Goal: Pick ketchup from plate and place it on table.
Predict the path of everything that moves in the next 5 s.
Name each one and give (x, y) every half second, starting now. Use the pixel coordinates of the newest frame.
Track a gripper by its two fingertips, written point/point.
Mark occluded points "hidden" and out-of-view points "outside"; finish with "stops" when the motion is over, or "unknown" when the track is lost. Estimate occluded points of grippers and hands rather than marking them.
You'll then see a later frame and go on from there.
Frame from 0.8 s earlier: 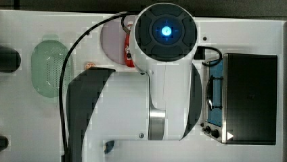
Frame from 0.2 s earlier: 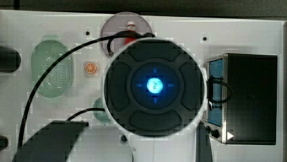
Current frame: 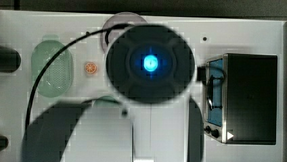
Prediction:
red ketchup bottle: hidden hidden hidden hidden (131, 44) (131, 41) (135, 36) (152, 36) (174, 67) (165, 81) (157, 90)
gripper: (157, 93)/(131, 69) (149, 71)/(128, 60) (147, 69)/(127, 64) (141, 55)/(122, 54) (138, 54)/(124, 53) (138, 52)/(125, 51) (143, 51)/(129, 50) (156, 53)/(137, 49) (176, 84)/(159, 77) (168, 102)/(154, 96) (160, 99)/(145, 94)

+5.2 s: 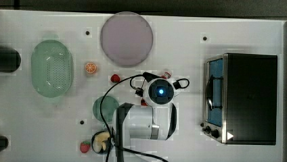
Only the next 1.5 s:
gripper: (162, 101)/(143, 94) (164, 94)/(144, 83) (166, 83)/(144, 66) (167, 90)/(142, 70)

